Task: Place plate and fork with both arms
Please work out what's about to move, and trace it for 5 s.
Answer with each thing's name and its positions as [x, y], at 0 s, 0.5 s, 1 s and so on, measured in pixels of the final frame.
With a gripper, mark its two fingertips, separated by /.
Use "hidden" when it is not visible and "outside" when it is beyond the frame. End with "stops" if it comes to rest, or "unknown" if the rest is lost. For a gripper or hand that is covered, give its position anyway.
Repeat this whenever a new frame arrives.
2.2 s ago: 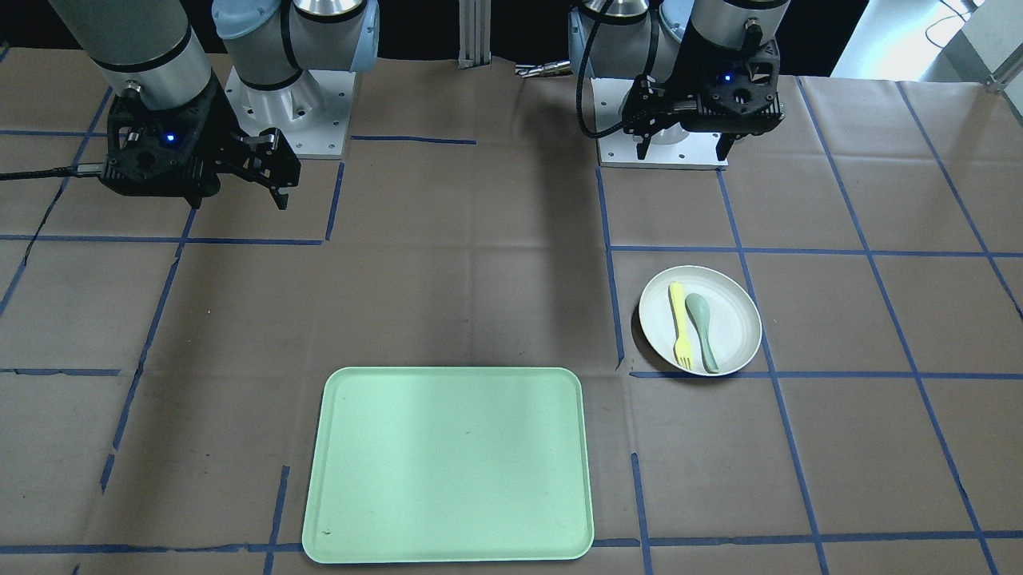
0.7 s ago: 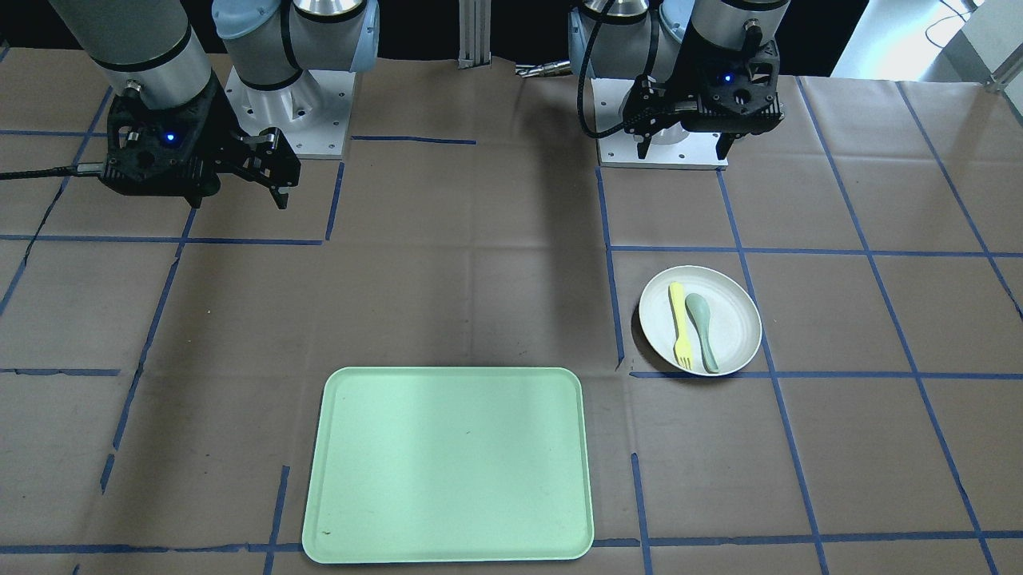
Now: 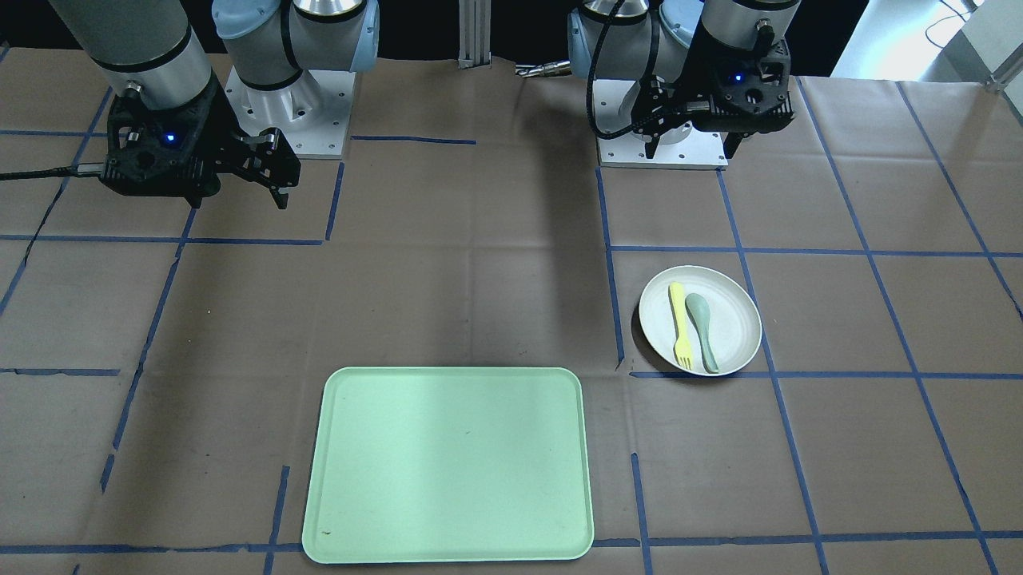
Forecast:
robot's left gripper: [723, 155]/[652, 154] [745, 165]/[680, 169] [784, 189]/[724, 198] [799, 211]/[744, 222] [800, 258]/[747, 265] [822, 315]/[767, 311] [793, 323]/[744, 316] [776, 330]/[734, 319] [778, 330]/[739, 320] [766, 326]/[737, 319] [762, 326]/[739, 321]

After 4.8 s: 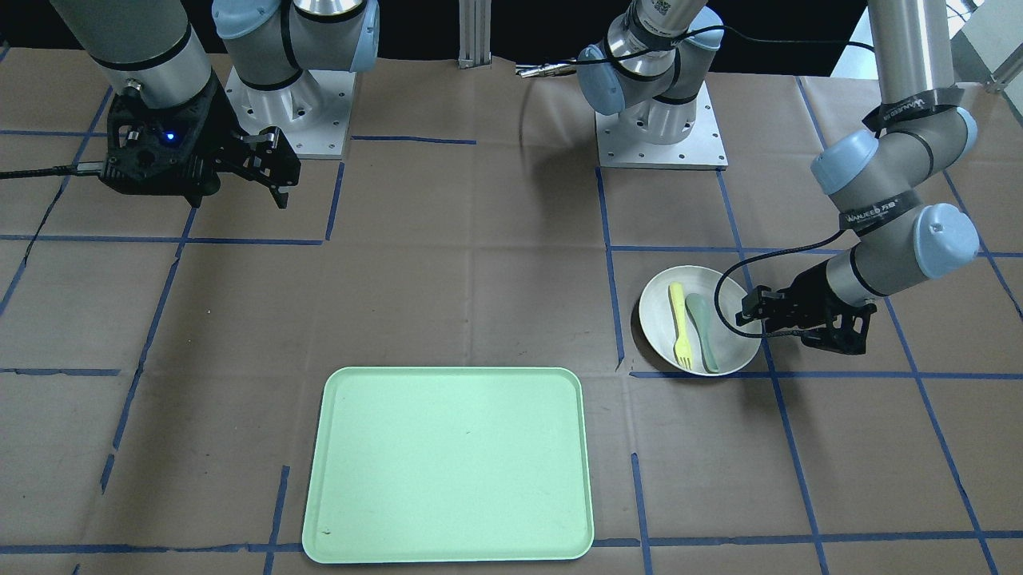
white round plate: [700, 319] [699, 323] [698, 326] [661, 335] [593, 350] [539, 372] [508, 407] [477, 442] [457, 465] stops
yellow plastic fork: [679, 324] [678, 328] [677, 332] [640, 342] [573, 356] [518, 378] [488, 412] [458, 446] [438, 468] stops
grey-green spoon: [702, 331] [701, 334] [700, 337] [664, 347] [598, 362] [544, 384] [514, 418] [485, 452] [465, 474] stops
robot's left gripper: [764, 326]/[737, 320] [755, 325]/[745, 323] [752, 325]/[750, 325] [739, 331]/[737, 331] [666, 340]/[664, 339] [580, 386]/[579, 386] [527, 437]/[525, 437] [525, 460]/[523, 459] [527, 465]/[522, 464] [567, 441]/[524, 431] [638, 326]/[568, 313]

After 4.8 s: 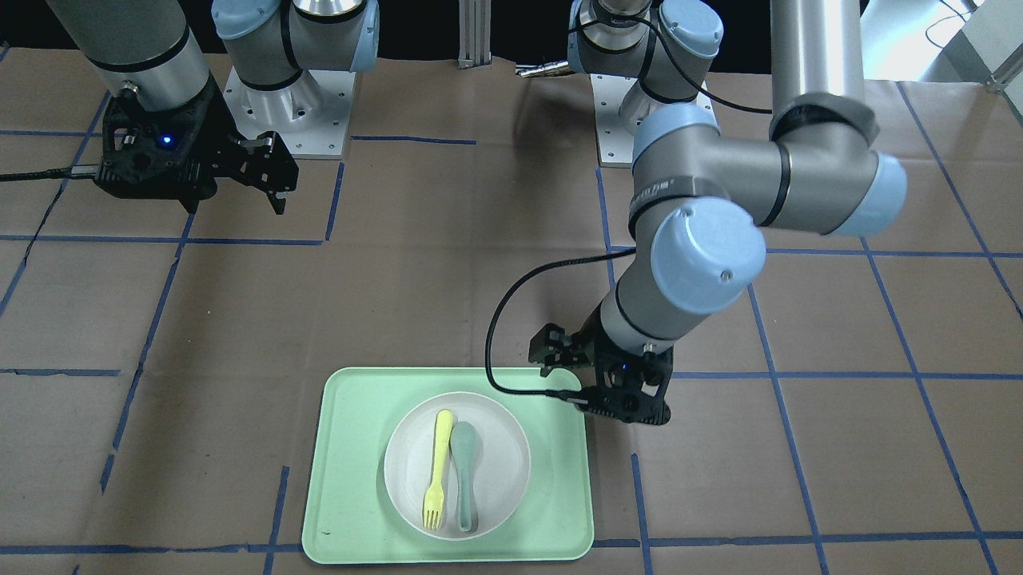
robot's left gripper: [611, 384]/[545, 371] [668, 250]/[595, 239] [697, 197]/[626, 190] [701, 198]/[632, 192] [692, 199]/[626, 193] [736, 192]/[663, 188] [734, 186]/[660, 182] [714, 175]/[641, 169] [717, 188]/[643, 182] stops
robot's right gripper: [281, 208]/[201, 207] [286, 238]/[205, 238] [330, 306]/[250, 306] [426, 411]/[347, 414] [461, 452]/[395, 455] [449, 441]/[405, 443] [448, 453]/[415, 453] [456, 463]/[423, 462] stops

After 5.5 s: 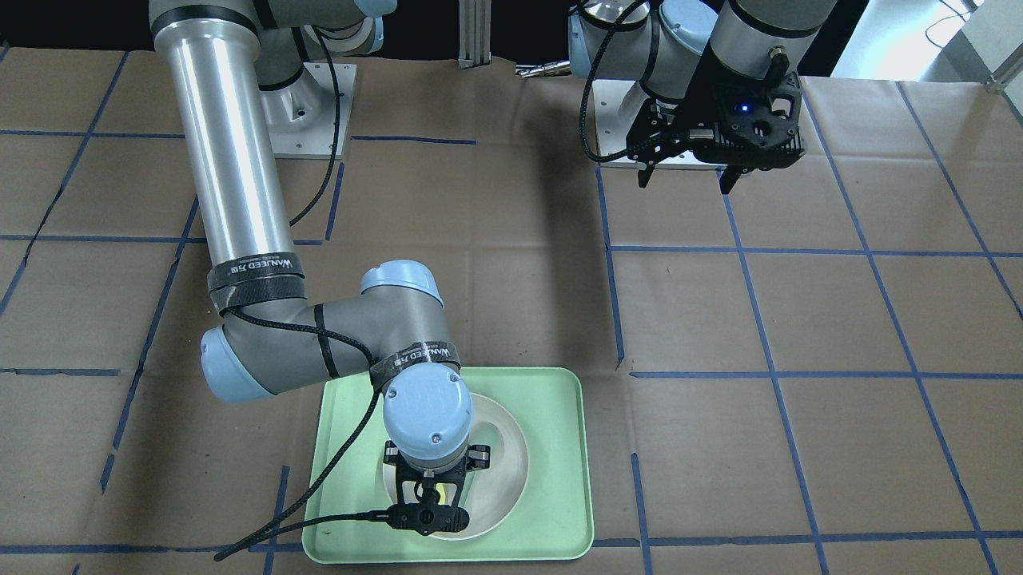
yellow plastic fork: [443, 468] [433, 463] [423, 457] [406, 454] [372, 457] [350, 460] [348, 465] stops
robot's right gripper: [449, 467]/[434, 466] [447, 468]/[437, 467] [456, 455]/[445, 454] [420, 447]/[409, 446] [366, 447]/[355, 446] [359, 460]/[349, 459] [360, 466]/[348, 465] [373, 460]/[314, 456] [336, 400]/[262, 400] [279, 287]/[200, 286] [281, 197]/[203, 196]

